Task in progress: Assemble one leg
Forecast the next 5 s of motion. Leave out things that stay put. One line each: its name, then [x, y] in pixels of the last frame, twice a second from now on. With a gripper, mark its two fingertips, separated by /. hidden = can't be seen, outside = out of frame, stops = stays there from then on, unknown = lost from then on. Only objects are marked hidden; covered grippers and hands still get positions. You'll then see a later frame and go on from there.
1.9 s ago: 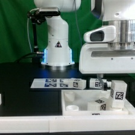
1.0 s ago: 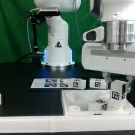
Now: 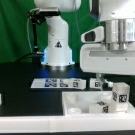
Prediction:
gripper: [108, 90]/[134, 93] [109, 92]/outside [115, 93]/[130, 93] [116, 93]/[128, 94] [118, 93]/[125, 96] [111, 90]/[134, 95] [106, 93]/[133, 95] [108, 94]/[134, 93] [114, 93]/[127, 93] [113, 92]/[123, 95] [113, 92]/[119, 95]

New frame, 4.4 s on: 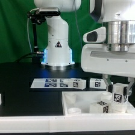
gripper: [113, 92]/[124, 94] [113, 92]/[119, 95] [106, 91]/[129, 96] [105, 93]/[132, 95] [113, 94]/outside [117, 94]/[129, 95] [115, 94]/[125, 96] [118, 94]/[124, 97] [110, 94]/[133, 97] [109, 94]/outside [103, 98]/[128, 96]

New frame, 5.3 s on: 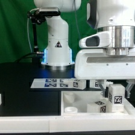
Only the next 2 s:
white table leg with tags: [116, 99] [113, 99] [110, 98] stops
white square tabletop: [92, 104] [90, 103] [87, 103] stops
white table leg with tags: [99, 107] [96, 106] [94, 105] stops
gripper: [105, 97]/[126, 97] [110, 97]/[121, 97] [104, 96]/[114, 98] [103, 91]/[127, 94] [103, 82]/[129, 85]

